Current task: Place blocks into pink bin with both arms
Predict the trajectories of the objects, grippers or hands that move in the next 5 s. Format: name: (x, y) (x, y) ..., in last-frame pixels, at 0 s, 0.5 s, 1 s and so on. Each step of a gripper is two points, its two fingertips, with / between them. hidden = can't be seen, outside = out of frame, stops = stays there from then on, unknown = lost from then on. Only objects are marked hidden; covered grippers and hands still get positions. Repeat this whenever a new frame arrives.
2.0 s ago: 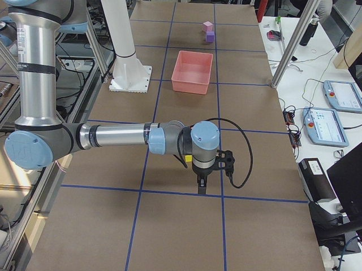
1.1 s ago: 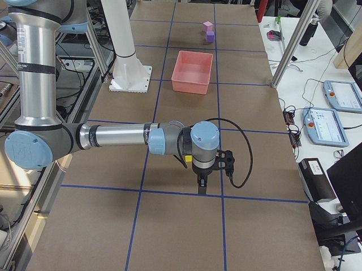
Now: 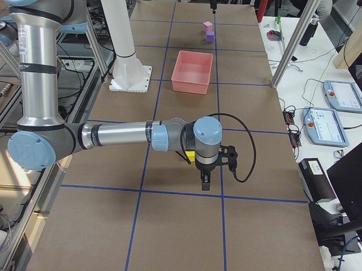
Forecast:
pink block: (208, 27) (208, 27) (208, 27) (208, 27) (208, 27) (209, 25) (210, 24) (213, 26) (214, 29) (212, 34) (211, 36)
robot's left gripper: (211, 10)/(213, 15) (209, 17)/(213, 22) (207, 19)/(212, 24) (206, 21)/(210, 26) (204, 25)/(208, 30) (203, 26)/(206, 29) (206, 22)/(209, 26) (213, 20)/(216, 23) (209, 30)/(214, 33) (207, 35)/(211, 38) (205, 38)/(209, 41)
robot's right gripper: (205, 166)/(205, 187) (205, 166)/(206, 186) (205, 166)/(206, 186) (205, 165)/(205, 185) (204, 165)/(205, 185) (204, 165)/(205, 185) (202, 167)/(202, 187) (202, 157)/(203, 177) (198, 141)/(199, 158) (191, 139)/(192, 154) (188, 145)/(190, 159)

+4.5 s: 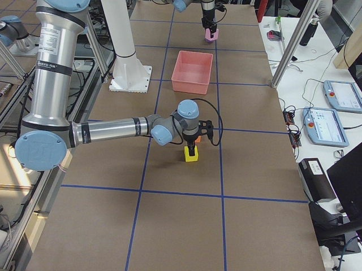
pink block: (212, 34) (211, 36) (210, 37) (209, 38) (208, 39) (197, 49) hidden hidden hidden hidden hidden
yellow block: (191, 154) (191, 154) (191, 154) (192, 153) (192, 152) (197, 146) (201, 131) (204, 114) (206, 96) (204, 85) (200, 76)
robot's left gripper: (206, 35)/(211, 39) (205, 38)/(209, 41) (204, 38)/(209, 41) (204, 38)/(209, 41) (204, 39)/(208, 42) (193, 49)/(197, 52) (185, 54)/(190, 60) (191, 43)/(195, 50) (204, 24)/(204, 31) (211, 21)/(211, 28) (212, 24)/(211, 30)
robot's right gripper: (190, 140)/(192, 155) (188, 145)/(190, 159) (191, 144)/(193, 158) (190, 148)/(192, 161) (191, 148)/(192, 157) (196, 140)/(197, 150) (202, 132)/(202, 143) (205, 111)/(206, 121) (206, 91)/(206, 101) (206, 77)/(206, 85) (201, 67)/(200, 75)

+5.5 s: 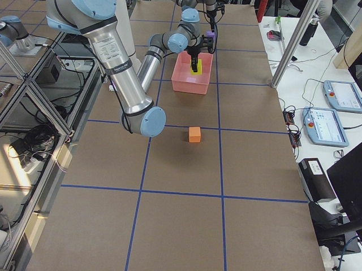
purple block: (210, 37) (210, 37) (210, 37) hidden hidden (210, 22) (211, 20) (212, 18) hidden hidden (187, 51)
yellow block: (196, 67) (195, 67) (194, 68) (193, 67) (192, 66) (189, 61) (192, 63) (197, 67) (197, 67) (197, 67) hidden
robot's left gripper: (212, 25)/(212, 32) (212, 27)/(213, 34) (211, 30)/(212, 37) (209, 33)/(210, 40) (209, 35)/(209, 40) (208, 25)/(209, 29) (209, 19)/(210, 23) (210, 19)/(212, 23) (201, 34)/(205, 37) (189, 49)/(192, 53) (186, 53)/(189, 58)
robot's right gripper: (196, 65)/(196, 72) (194, 65)/(194, 72) (193, 66)/(193, 73) (193, 64)/(193, 71) (192, 63)/(192, 70) (189, 59)/(189, 66) (191, 57)/(190, 63) (194, 51)/(192, 61) (202, 59)/(201, 69) (207, 82)/(209, 91) (207, 98)/(209, 109)

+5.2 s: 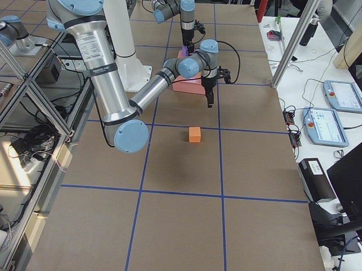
purple block: (187, 51) (184, 62) (182, 72) stops
orange block: (195, 134) (195, 134) (195, 134) (195, 134) (195, 134) (195, 132) (197, 127) (206, 103) (205, 85) (197, 73) (192, 66)
robot's left gripper: (185, 55)/(188, 59) (184, 55)/(189, 62) (185, 55)/(189, 62) (185, 55)/(189, 62) (185, 55)/(189, 62) (185, 55)/(189, 62) (187, 51)/(192, 58) (198, 35)/(199, 43) (208, 18)/(207, 26) (210, 11)/(208, 18) (210, 11)/(208, 18)
robot's right gripper: (205, 103)/(207, 114) (203, 113)/(205, 123) (200, 120)/(203, 131) (196, 122)/(199, 133) (194, 126)/(198, 136) (192, 129)/(196, 139) (195, 124)/(198, 131) (204, 104)/(206, 112) (206, 72)/(207, 81) (196, 64)/(196, 71) (190, 60)/(190, 69)

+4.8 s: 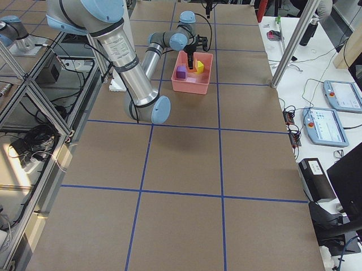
robot's left gripper: (210, 11)/(208, 18) (209, 10)/(207, 17) (209, 10)/(207, 17) (209, 5)/(208, 12) outside/(205, 2) outside outside outside outside stops
robot's right gripper: (191, 62)/(191, 69) (191, 58)/(191, 68) (195, 62)/(196, 71) (199, 87)/(204, 98) (212, 138)/(219, 155) (207, 176)/(214, 195) (207, 176)/(211, 196) (208, 173)/(211, 193) (207, 174)/(210, 194) (206, 171)/(209, 191) (206, 170)/(209, 190)

